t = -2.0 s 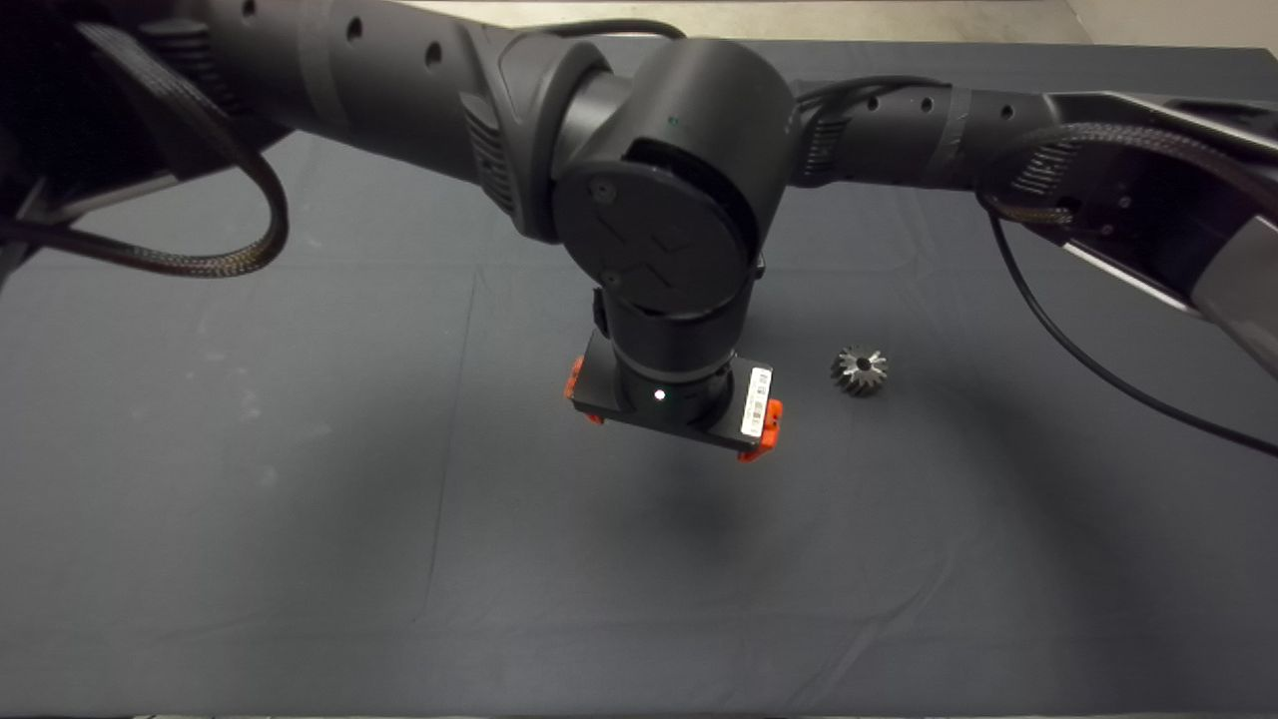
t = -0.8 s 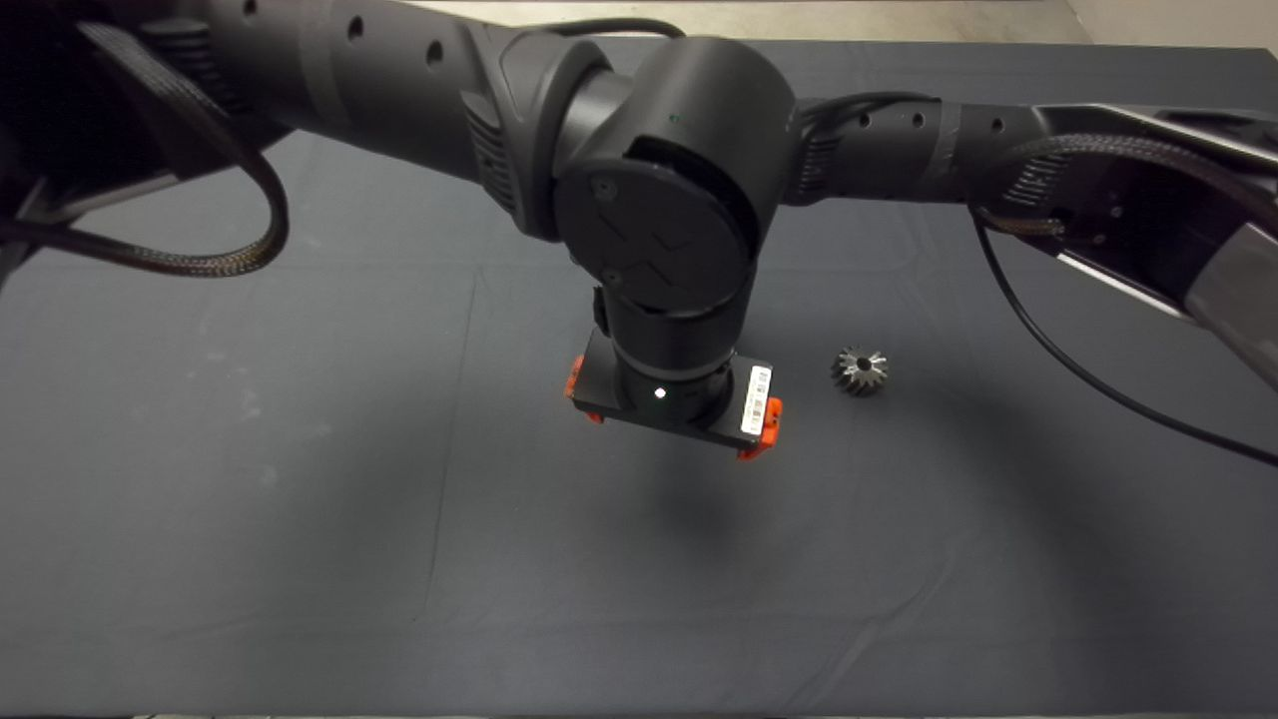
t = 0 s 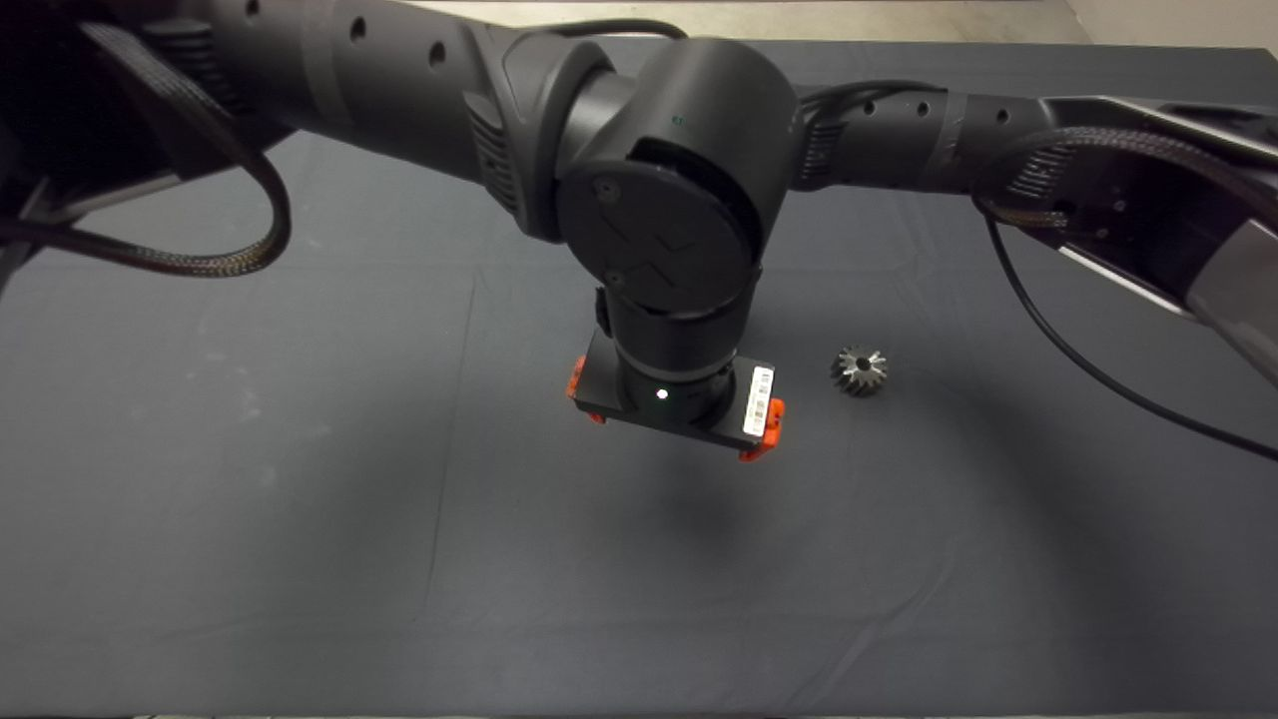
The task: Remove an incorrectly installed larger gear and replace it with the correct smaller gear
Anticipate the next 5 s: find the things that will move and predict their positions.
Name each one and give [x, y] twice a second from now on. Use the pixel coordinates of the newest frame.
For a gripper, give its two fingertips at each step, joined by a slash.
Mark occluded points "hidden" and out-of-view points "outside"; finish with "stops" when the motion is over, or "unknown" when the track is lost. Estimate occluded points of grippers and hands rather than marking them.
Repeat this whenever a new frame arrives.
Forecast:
left gripper: [601, 393]/[725, 421] [602, 394]/[726, 422] [603, 395]/[727, 423] [602, 397]/[726, 425] [601, 399]/[725, 427] [602, 399]/[726, 427] [603, 399]/[727, 427] [598, 396]/[721, 424] [591, 391]/[715, 419] [513, 486]/[634, 517] [491, 581]/[616, 617]
right gripper: [671, 306]/[709, 302] [672, 308]/[710, 304] [673, 310]/[711, 306] [673, 311]/[711, 307] [673, 313]/[711, 309] [672, 314]/[712, 311] [671, 316]/[713, 312] [666, 291]/[722, 285] [663, 262]/[731, 254] [747, 327]/[778, 331] [842, 451]/[846, 465]

